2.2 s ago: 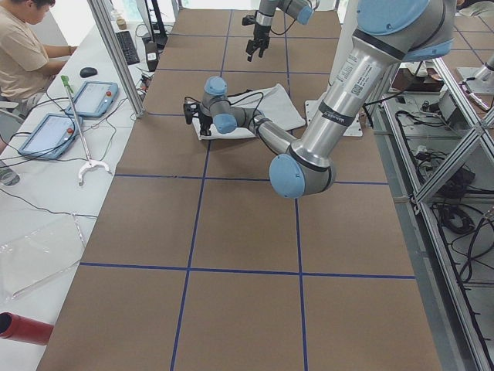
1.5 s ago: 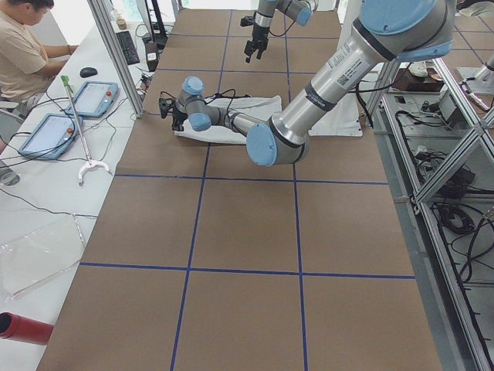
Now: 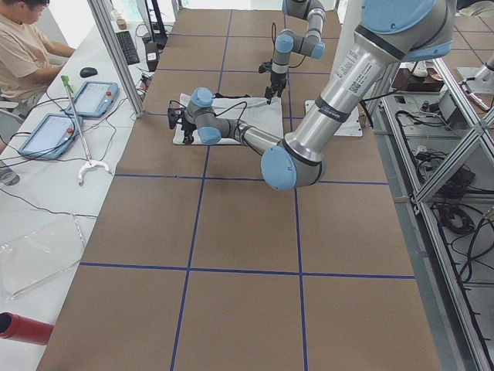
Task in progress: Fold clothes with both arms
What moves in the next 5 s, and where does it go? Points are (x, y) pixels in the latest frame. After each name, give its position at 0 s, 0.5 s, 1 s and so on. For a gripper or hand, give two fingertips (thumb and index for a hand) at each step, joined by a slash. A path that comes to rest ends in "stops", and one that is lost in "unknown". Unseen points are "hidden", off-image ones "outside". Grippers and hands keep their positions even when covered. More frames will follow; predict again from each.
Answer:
human hand on the left: (66, 66)/(70, 67) (59, 69)/(63, 71) (52, 71)/(56, 76) (44, 69)/(48, 74) (35, 66)/(40, 70) (28, 64)/(34, 67) stops
human hand on the right: (74, 53)/(79, 53) (62, 60)/(67, 61) (49, 66)/(54, 69) (40, 66)/(46, 69) (32, 64)/(38, 67) (27, 62)/(33, 65) (28, 61)/(34, 63) (26, 61)/(32, 63) stops
robot's left gripper: (185, 142)/(183, 130) (185, 143)/(183, 132) (184, 142)/(183, 131) (184, 141)/(183, 129) (185, 141)/(184, 129) (201, 134)/(198, 121) (241, 128)/(236, 116) (274, 133)/(267, 123) (284, 139)/(276, 130) (287, 144)/(279, 136) (286, 143)/(281, 138)
robot's right gripper: (269, 104)/(278, 97) (270, 106)/(279, 99) (272, 107)/(279, 101) (273, 107)/(278, 103) (273, 103)/(273, 103) (273, 100)/(274, 100) (277, 100)/(277, 99) stops

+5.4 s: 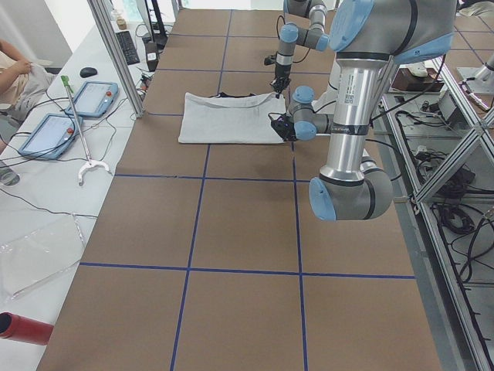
human hand on the left: (27, 62)/(32, 65) (34, 67)/(39, 71) (40, 72)/(46, 78) (43, 73)/(49, 79) (45, 83)/(50, 86) (47, 88)/(51, 89) stops
human hand on the right: (24, 60)/(30, 63) (27, 62)/(34, 64) (30, 64)/(38, 65) (33, 67)/(41, 69) (43, 71)/(51, 73) (49, 73)/(56, 75) (52, 73)/(56, 77) (54, 73)/(56, 77) (49, 73)/(52, 78) (41, 75)/(45, 78) (32, 76)/(38, 79)
robot's left gripper: (284, 140)/(284, 139) (289, 124)/(288, 123) (287, 108)/(287, 108) (258, 108)/(258, 108) (236, 113)/(235, 113) (221, 120)/(220, 120) (214, 124)/(214, 124) (207, 137)/(204, 125) (191, 144)/(191, 126) (191, 154)/(195, 135) (191, 177)/(202, 159)
robot's right gripper: (278, 98)/(278, 98) (286, 92)/(286, 92) (284, 82)/(285, 82) (257, 76)/(258, 76) (239, 82)/(240, 82) (228, 87)/(229, 87) (221, 89)/(222, 89) (208, 89)/(216, 87) (196, 68)/(206, 63) (198, 43)/(206, 38) (213, 21)/(217, 15)

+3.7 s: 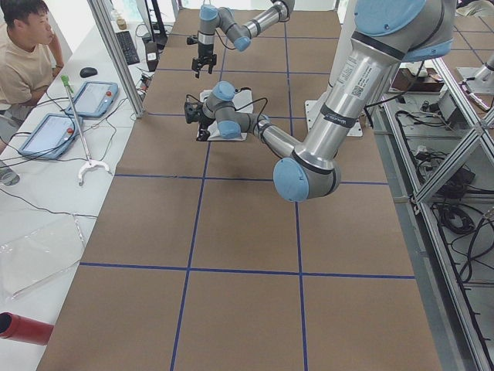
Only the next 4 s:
human hand on the right: (54, 73)/(56, 77) (45, 74)/(49, 78) (37, 75)/(42, 78) (28, 76)/(34, 79) (28, 77)/(34, 79) (30, 76)/(36, 79) (35, 76)/(41, 79) (41, 76)/(46, 78) (45, 76)/(50, 78)
robot's left gripper: (198, 140)/(195, 123) (189, 148)/(192, 131) (193, 163)/(200, 144) (185, 192)/(200, 175) (181, 229)/(196, 208) (189, 244)/(203, 220) (193, 248)/(206, 223) (193, 244)/(206, 220) (193, 242)/(206, 218)
robot's right gripper: (199, 79)/(210, 75) (197, 57)/(205, 52) (204, 32)/(209, 27) (220, 13)/(221, 7) (229, 4)/outside (233, 4)/outside stops

